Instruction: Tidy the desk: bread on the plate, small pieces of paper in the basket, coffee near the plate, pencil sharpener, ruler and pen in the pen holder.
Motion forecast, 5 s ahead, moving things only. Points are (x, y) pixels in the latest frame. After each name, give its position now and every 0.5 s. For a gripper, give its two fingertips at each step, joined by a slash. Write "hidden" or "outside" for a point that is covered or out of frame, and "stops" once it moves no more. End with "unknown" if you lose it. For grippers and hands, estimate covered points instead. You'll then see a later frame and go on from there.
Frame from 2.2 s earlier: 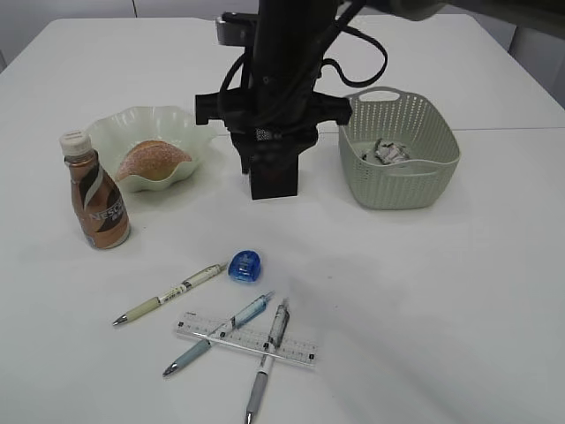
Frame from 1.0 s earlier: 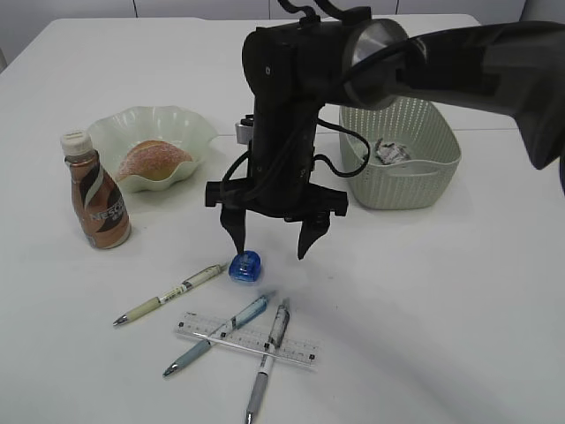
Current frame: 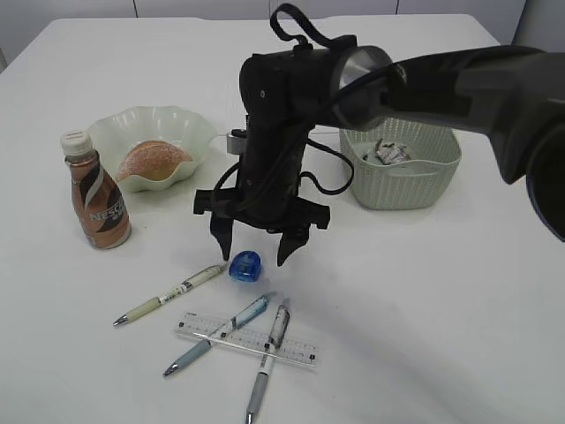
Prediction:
blue pencil sharpener: (245, 266) (245, 266) (247, 266) (253, 265) (258, 265) (265, 262) stops
robot's right gripper: (227, 253)/(273, 257) (218, 256)/(262, 260) (228, 256)/(272, 259) (229, 262)/(273, 265) (239, 280)/(283, 281) (249, 258)/(291, 254) (248, 257)/(290, 254) (245, 260)/(288, 256) (245, 262)/(288, 258) (246, 269)/(289, 265) (247, 269)/(286, 265)

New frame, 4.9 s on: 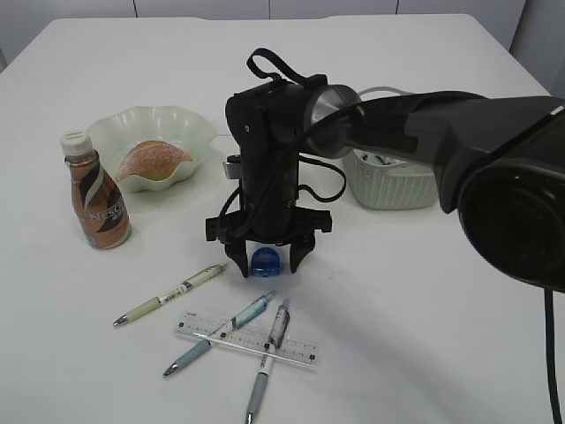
blue pencil sharpener: (266, 262) (270, 260) (269, 250) (259, 215) (254, 165) (250, 112) (271, 56) (278, 41) (269, 67) (267, 87) (267, 95)
robot's right gripper: (246, 269)/(287, 265) (255, 269)/(281, 266) (252, 260)/(276, 254) (243, 230)/(264, 219) (228, 154)/(251, 141) (251, 156)/(274, 142) (259, 57)/(286, 49) (257, 53)/(282, 49) (256, 80)/(278, 77) (256, 99)/(278, 95) (256, 105)/(278, 100)

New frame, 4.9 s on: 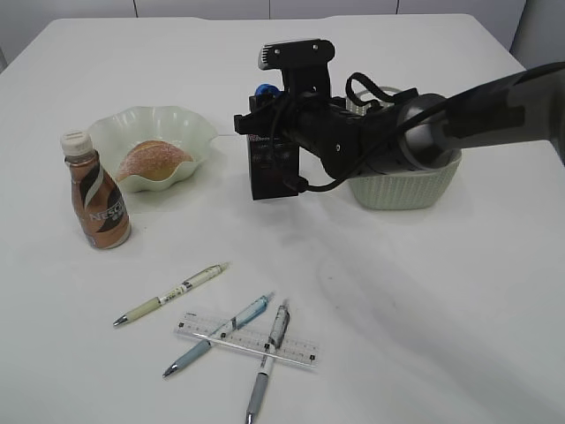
robot's right gripper: (256, 104)/(278, 100) (253, 106)/(280, 101) (253, 106)/(281, 101) (250, 88)/(279, 83) (249, 46)/(281, 42) (251, 58)/(284, 54) (273, 55)/(310, 50) (301, 127)/(338, 120) (281, 143)/(320, 141) (234, 157)/(273, 146) (207, 211)/(242, 180)

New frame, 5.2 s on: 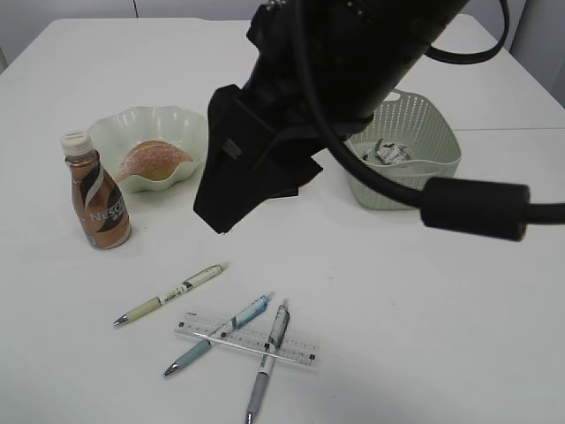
robot's right gripper: (209, 211)/(244, 180) (210, 211)/(245, 180) (212, 210)/(247, 180) (199, 211)/(236, 181) (190, 211)/(228, 182) (259, 241)/(290, 206) (260, 314)/(289, 276) (253, 332)/(283, 296) (252, 332)/(282, 296) stops

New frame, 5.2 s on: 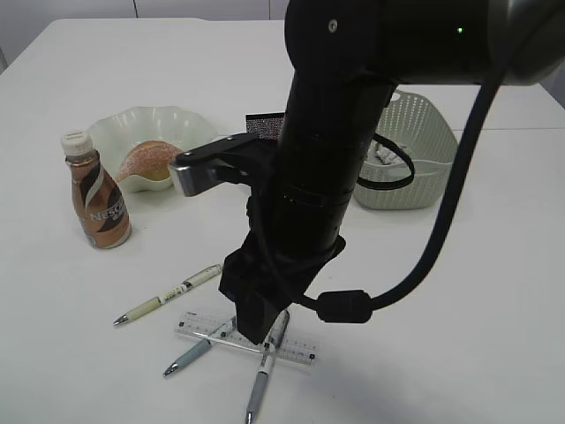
robot's right gripper: (248, 332)/(280, 297) (257, 387)/(286, 343) (262, 379)/(290, 334) (259, 375)/(288, 332) (258, 374)/(287, 330) (258, 374)/(287, 330) (258, 365)/(286, 321) (249, 329)/(275, 287) (249, 352)/(270, 310) (234, 349)/(255, 308) (229, 348)/(250, 309)

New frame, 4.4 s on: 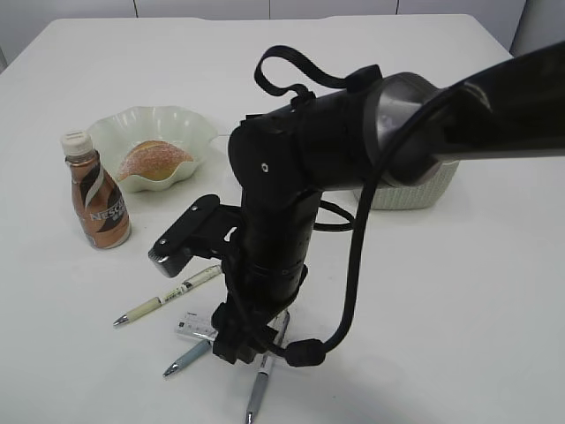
clear plastic ruler: (247, 339) (247, 339) (247, 339) (247, 339) (247, 339) (247, 339) (248, 338) (247, 334) (243, 329) (225, 293) (211, 188)
robot's right gripper: (241, 355)/(262, 314) (227, 348)/(249, 309) (235, 355)/(256, 317) (237, 350)/(257, 312) (238, 354)/(258, 315) (240, 363)/(259, 325) (240, 362)/(258, 327) (238, 349)/(250, 328) (239, 355)/(253, 334) (205, 303)/(224, 285) (190, 197)/(212, 181)

